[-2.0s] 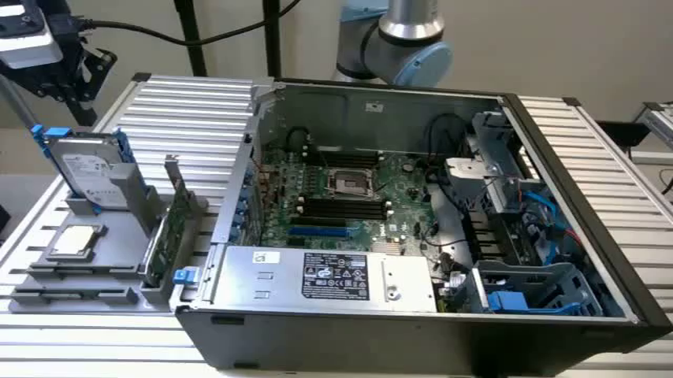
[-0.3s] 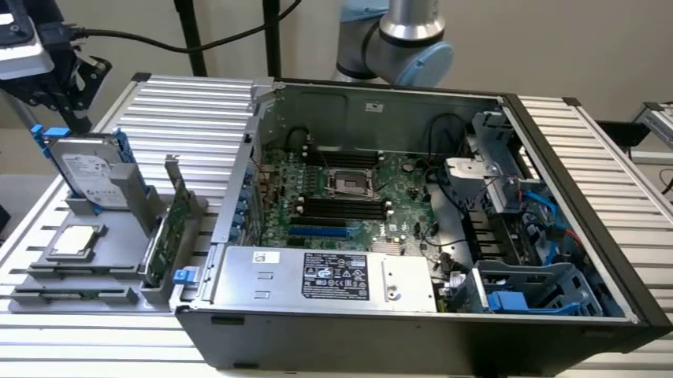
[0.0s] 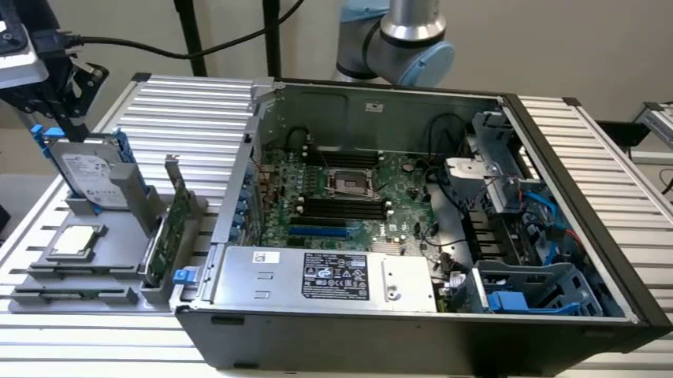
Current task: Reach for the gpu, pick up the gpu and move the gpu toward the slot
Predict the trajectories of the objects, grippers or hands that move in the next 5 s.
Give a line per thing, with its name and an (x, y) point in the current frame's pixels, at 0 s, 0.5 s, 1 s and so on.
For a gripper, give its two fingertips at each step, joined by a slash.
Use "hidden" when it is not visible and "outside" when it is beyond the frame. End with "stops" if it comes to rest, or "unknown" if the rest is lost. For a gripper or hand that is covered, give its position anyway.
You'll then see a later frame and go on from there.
black two-finger gripper: (75, 141)/(82, 140) (84, 150)/(92, 149) (99, 158)/(106, 157) (116, 165)/(123, 164) (131, 173)/(138, 172) (137, 176)/(144, 175) (137, 176)/(144, 175) (134, 178)/(148, 177) (130, 179)/(151, 179) (127, 181)/(155, 180) (124, 182)/(158, 182)

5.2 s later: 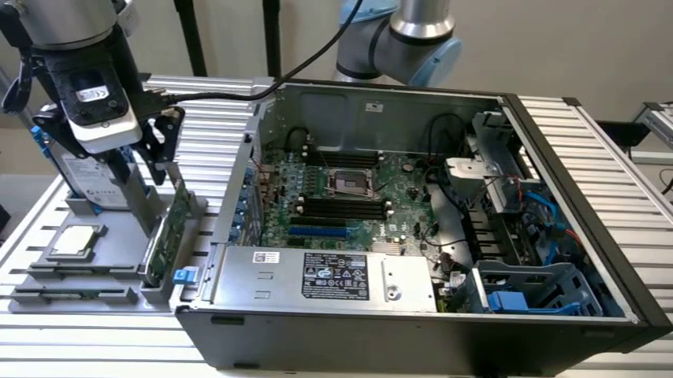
black two-finger gripper: (123, 183)/(160, 183) (124, 188)/(161, 187) (125, 193)/(162, 192) (127, 198)/(162, 197) (128, 202)/(164, 201) (131, 207)/(166, 206) (134, 211)/(169, 210) (137, 216)/(172, 215) (142, 221)/(172, 219) (149, 227)/(171, 225) (153, 232)/(172, 230)

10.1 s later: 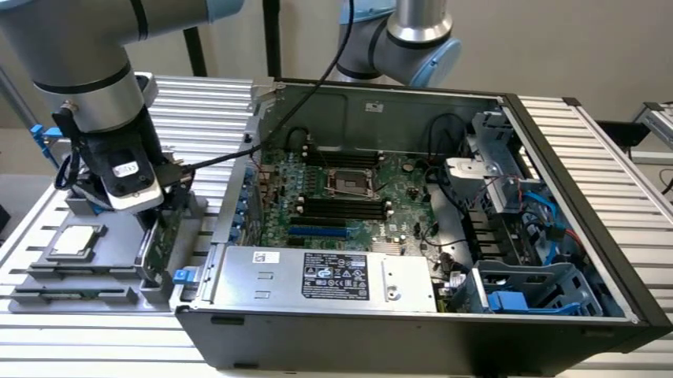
green graphics card: (162, 224) (159, 214) (158, 205) (161, 196) (164, 188) (172, 179) (187, 171) (202, 163) (217, 154) (232, 146) (256, 147)
black two-finger gripper: (156, 229)/(165, 227) (152, 218)/(162, 216) (152, 206)/(161, 204) (155, 195)/(165, 193) (159, 183)/(169, 181) (167, 172)/(178, 170) (182, 161)/(195, 159) (196, 149)/(212, 148) (211, 138)/(229, 137) (226, 127)/(246, 126) (249, 129)/(269, 129)

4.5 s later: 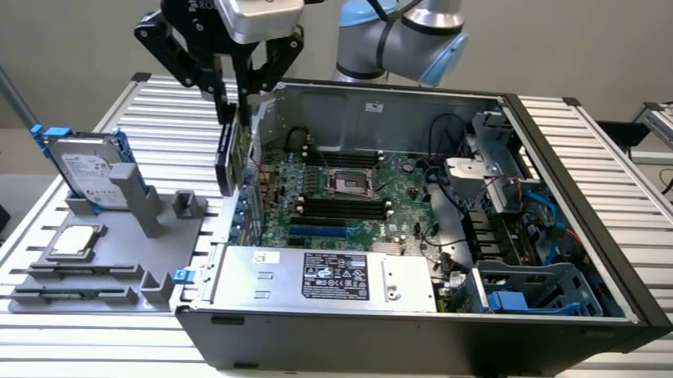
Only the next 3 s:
green graphics card: (232, 146) (256, 147) (280, 148) (303, 149) (325, 151) (345, 154) (365, 158)
black two-finger gripper: (226, 127)/(246, 126) (249, 129)/(269, 129) (272, 132)/(292, 131) (295, 134)/(314, 134) (317, 137)/(336, 137) (337, 141)/(356, 141) (357, 145)/(376, 145)

